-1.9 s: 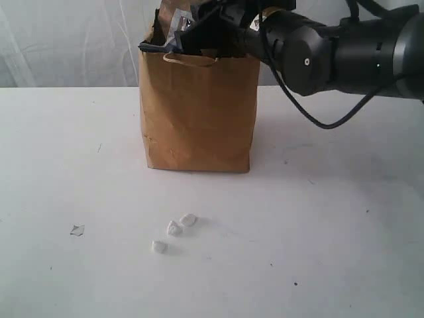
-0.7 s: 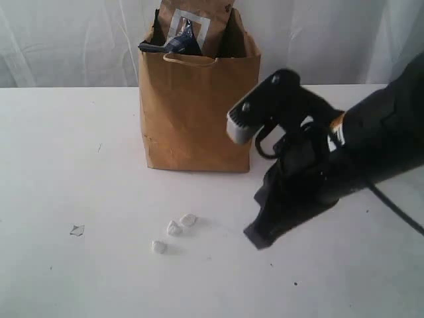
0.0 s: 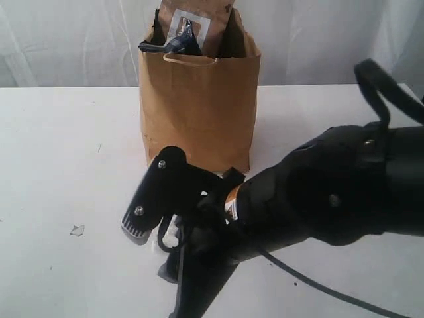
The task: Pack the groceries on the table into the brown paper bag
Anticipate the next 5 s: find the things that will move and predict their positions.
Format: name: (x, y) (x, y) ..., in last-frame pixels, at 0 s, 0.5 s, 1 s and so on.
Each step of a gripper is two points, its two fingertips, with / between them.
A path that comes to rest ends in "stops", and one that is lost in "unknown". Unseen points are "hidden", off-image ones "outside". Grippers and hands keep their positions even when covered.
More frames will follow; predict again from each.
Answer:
robot's right gripper: (167, 276)/(183, 237) (152, 270)/(172, 235) (137, 249)/(157, 220) (169, 213)/(186, 189) (177, 182)/(198, 162) (198, 177)/(222, 165) (194, 196)/(217, 184) (179, 220)/(199, 201) (185, 216)/(191, 210) (195, 224)/(195, 224) (175, 229)/(193, 200)

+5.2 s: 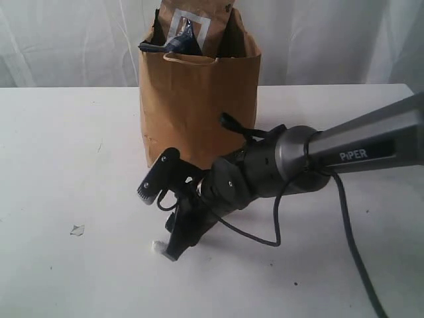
robot's right gripper: (176, 232)/(192, 204) (183, 211)/(186, 207) (214, 235)/(216, 232) (209, 204)/(212, 201) (204, 154)/(206, 152) outside outside outside (189, 4)/(191, 3) (210, 28)/(229, 16) (214, 39)/(240, 23)

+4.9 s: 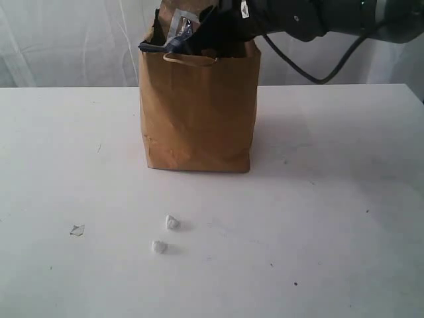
robot's right gripper: (207, 31)/(233, 15) (220, 33)/(247, 18) (218, 17)/(249, 4) (188, 70)/(217, 55) (115, 156)/(137, 131) (66, 277)/(85, 240) (133, 236)/(144, 204) (172, 232)/(184, 211) (174, 234)/(186, 213) (176, 235)/(188, 214) (143, 242)/(154, 221)

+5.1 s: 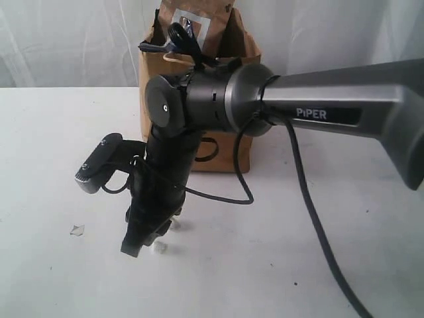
white garlic clove 2: (159, 247) (159, 247) (167, 252) (175, 256) hidden hidden hidden hidden hidden hidden hidden
robot's right gripper: (144, 242)/(155, 220) (141, 253)/(152, 232) (152, 259)/(158, 246) (166, 232)/(168, 228) outside outside (180, 4)/(182, 1) (181, 9)/(184, 7) outside (183, 13)/(186, 12) (215, 30)/(218, 28)

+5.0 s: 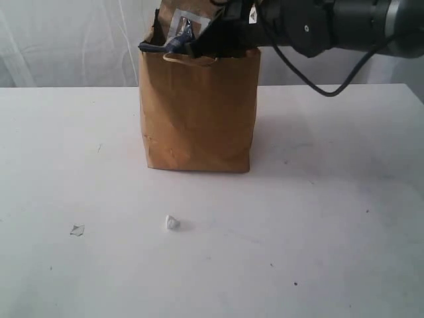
robot's right gripper: (215, 30)/(218, 28) (203, 50)/(235, 33) (227, 42)/(263, 24) (243, 36)/(284, 18) (289, 46)/(290, 46) (283, 130)/(283, 130) (203, 182)/(203, 182) (165, 213)/(165, 213) (164, 217)/(166, 215) (127, 178)/(153, 159) (151, 211)/(178, 196)

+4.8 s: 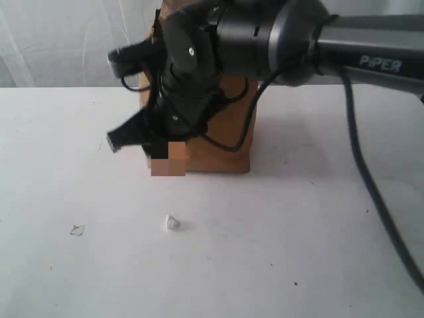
white garlic clove 3: (172, 223) (172, 223) (172, 223) hidden hidden hidden hidden (111, 99) (152, 38) hidden hidden
robot's right gripper: (146, 153)/(174, 142) (146, 231)/(171, 216) (164, 222)/(181, 210) (171, 212)/(172, 211) (160, 203)/(160, 203) (165, 221)/(182, 205) (144, 217)/(145, 216) (104, 94)/(106, 93) (169, 18)/(171, 18) outside outside

